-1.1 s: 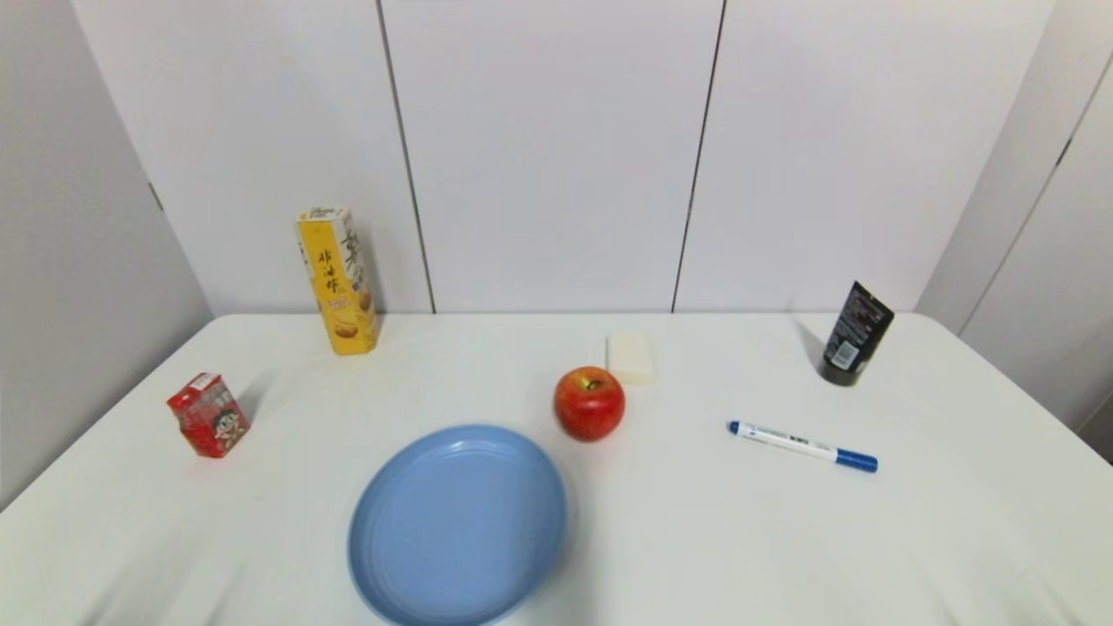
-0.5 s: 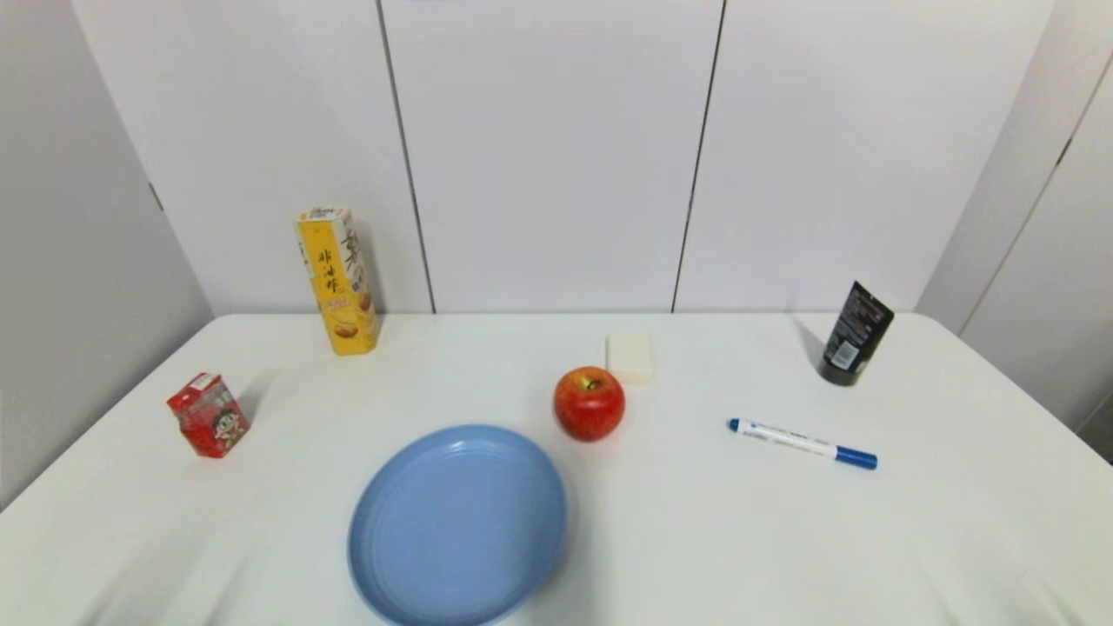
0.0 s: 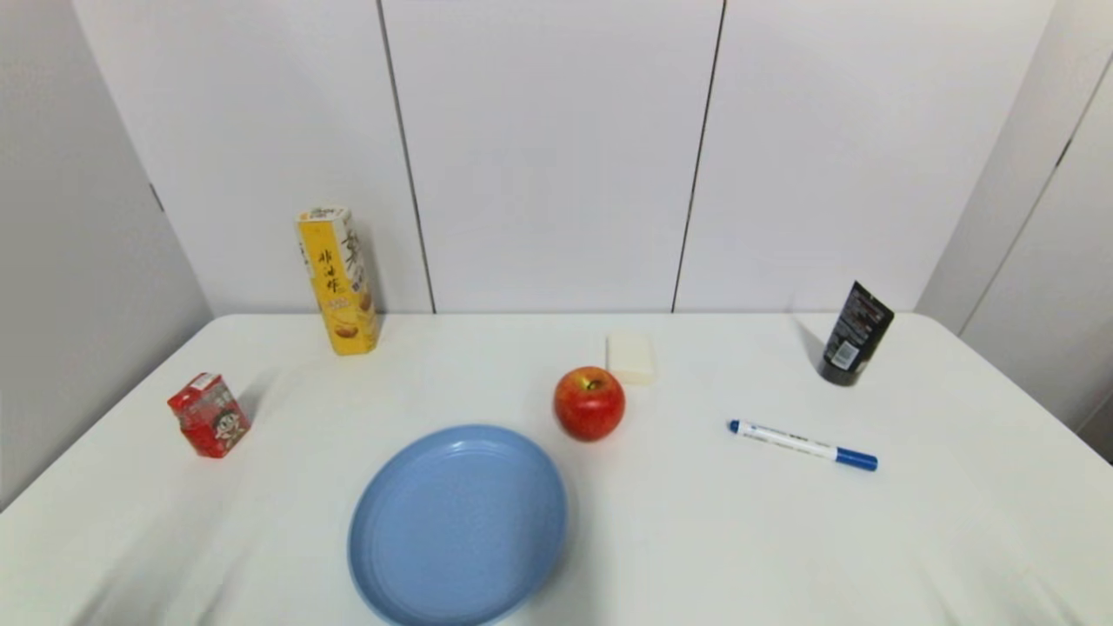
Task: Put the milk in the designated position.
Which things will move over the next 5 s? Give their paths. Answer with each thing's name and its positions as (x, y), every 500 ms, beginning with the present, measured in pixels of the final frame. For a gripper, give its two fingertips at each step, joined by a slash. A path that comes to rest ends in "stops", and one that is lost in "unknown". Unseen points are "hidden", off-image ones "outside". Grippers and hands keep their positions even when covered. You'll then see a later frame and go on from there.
robot's left gripper: outside outside/(122, 442) (87, 367)/(199, 365) (105, 361)/(210, 356) (80, 305)/(190, 312) (91, 385)/(193, 397) (115, 376)/(206, 394) (130, 384)/(211, 409) (144, 394)/(219, 417) (172, 399)/(196, 406) (180, 400)/(192, 403)

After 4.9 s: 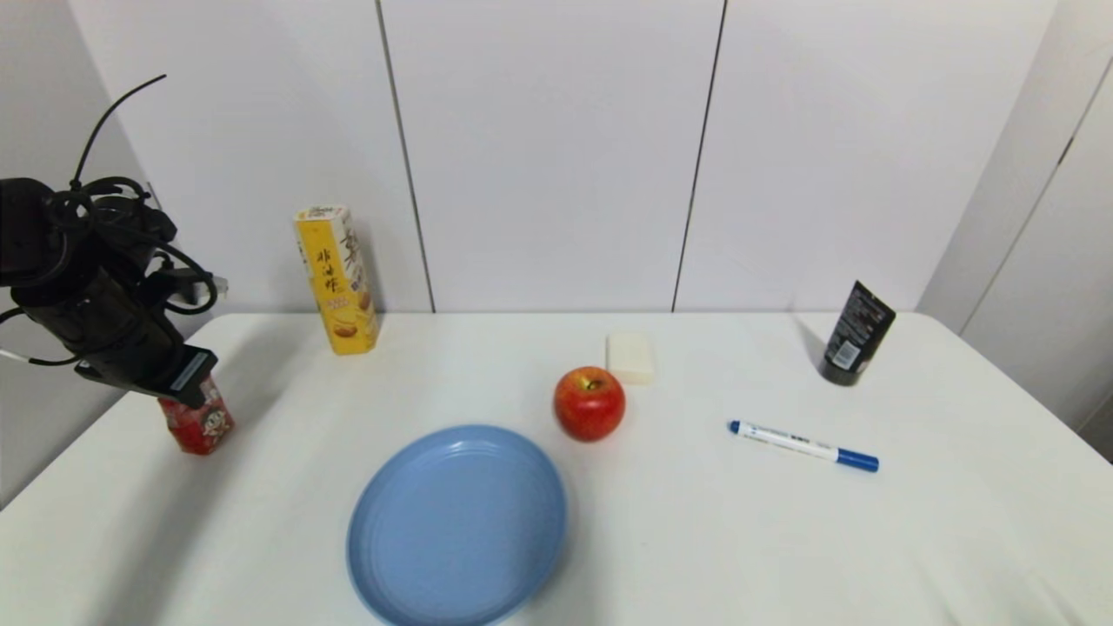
small red milk carton: (195, 412) (224, 352) (273, 390) (295, 439) (294, 470) (284, 491) (288, 503) stops
robot's left gripper: (178, 401)/(191, 405) (206, 345)/(218, 348) (255, 378)/(269, 380) (279, 431)/(293, 435) (268, 458)/(282, 463) (264, 466)/(281, 472) (243, 458)/(305, 479) (255, 402)/(336, 422) (225, 362)/(321, 370) outside/(127, 450) outside/(85, 612)

